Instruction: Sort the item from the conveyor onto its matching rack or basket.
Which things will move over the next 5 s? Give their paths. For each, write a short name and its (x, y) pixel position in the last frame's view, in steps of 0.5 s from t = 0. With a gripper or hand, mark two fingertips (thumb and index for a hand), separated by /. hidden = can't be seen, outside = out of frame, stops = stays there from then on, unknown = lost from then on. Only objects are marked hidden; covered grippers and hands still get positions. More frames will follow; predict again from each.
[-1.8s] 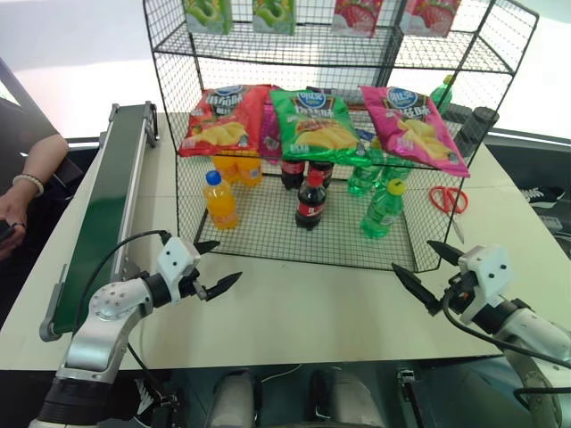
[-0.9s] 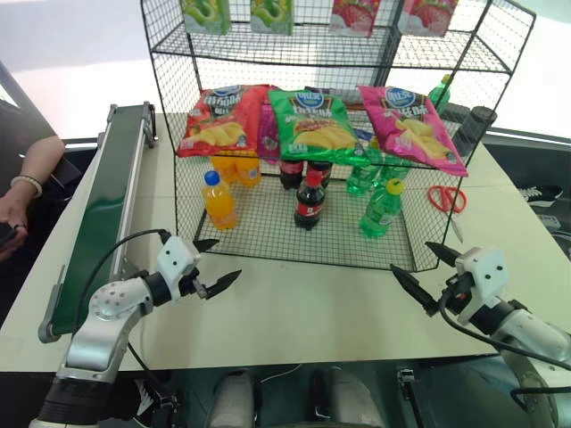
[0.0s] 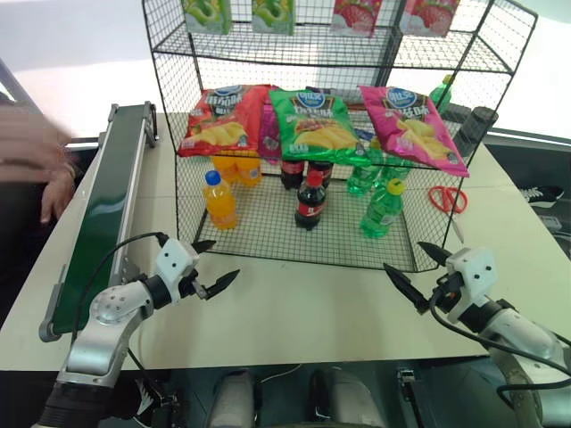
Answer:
green soda bottle with yellow cap: (383, 210) (380, 209) (377, 209) (292, 179) (180, 124) (102, 85) (106, 96) (106, 107) (102, 119) (97, 133) (92, 148)
left gripper: (217, 241)/(240, 270) (218, 238)/(241, 266) (218, 234)/(242, 262) (207, 231)/(234, 257) (189, 226)/(219, 249) (154, 219)/(189, 235) (58, 233)/(141, 223) (22, 241)/(122, 221) (20, 244)/(117, 222) (16, 245)/(112, 221) (14, 247)/(107, 221)
right gripper: (383, 263)/(418, 242) (382, 261)/(417, 240) (381, 260)/(416, 239) (379, 258)/(414, 237) (378, 257)/(412, 236) (371, 253)/(404, 231) (321, 270)/(349, 239) (301, 280)/(325, 246) (299, 283)/(322, 249) (297, 282)/(320, 248) (295, 279)/(319, 245)
hand on the left: (44, 222)/(55, 224) outside outside outside outside (30, 222)/(48, 232) (27, 220)/(42, 229) (19, 220)/(34, 233) (6, 226)/(17, 241) (5, 227)/(8, 244) (17, 220)/(10, 244)
hand on the right: (68, 171)/(79, 156) (209, 177)/(220, 165) (351, 183)/(361, 175) (297, 145)/(308, 136) (175, 99)/(186, 87) (90, 64)/(99, 51) outside outside outside outside outside

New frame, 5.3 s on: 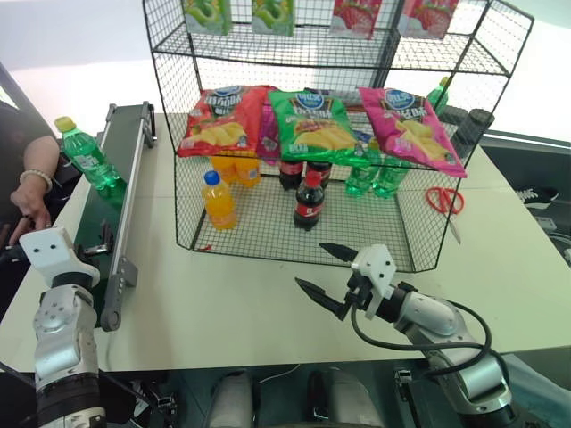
green soda bottle with yellow cap: (88, 157) (82, 173) (75, 190) (81, 198) (96, 198) (111, 198) (258, 230) (307, 243) (308, 245) (340, 235) (383, 219)
left gripper: (13, 249)/(104, 221) (10, 251)/(102, 223) (8, 254)/(99, 225) (25, 245)/(110, 221) (55, 228)/(129, 214) (86, 210)/(149, 206) (250, 231)/(279, 254) (297, 238)/(315, 276) (298, 238)/(319, 278) (288, 232)/(309, 270) (272, 229)/(290, 264)
right gripper: (294, 277)/(319, 243) (294, 277)/(318, 243) (293, 276)/(317, 243) (294, 275)/(318, 241) (296, 273)/(320, 238) (298, 270)/(322, 235) (292, 262)/(315, 225) (293, 262)/(317, 226) (293, 261)/(312, 233) (323, 243)/(351, 224) (366, 219)/(400, 213)
hand on the left: (25, 217)/(11, 243) (23, 220)/(19, 236) (19, 225)/(27, 229) (18, 223)/(25, 227) (21, 218)/(29, 226) (23, 214)/(32, 225) (32, 218)/(23, 226) (19, 226)/(22, 236) (25, 222)/(9, 230) (26, 216)/(11, 238) (16, 220)/(3, 233)

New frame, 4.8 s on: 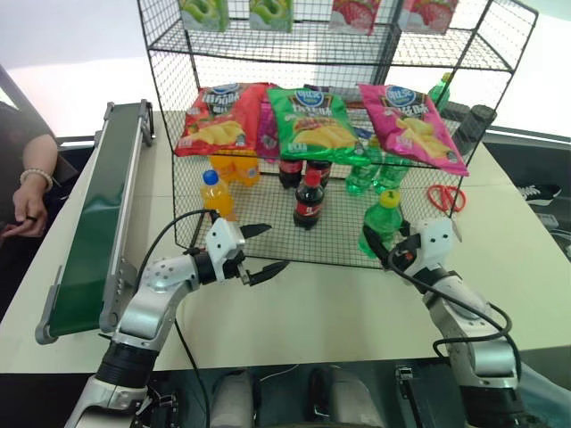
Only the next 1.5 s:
green soda bottle with yellow cap: (381, 225) (385, 210) stops
right gripper: (363, 226)/(398, 218) (370, 210)/(402, 207) (371, 224)/(405, 216) (372, 239)/(408, 225)

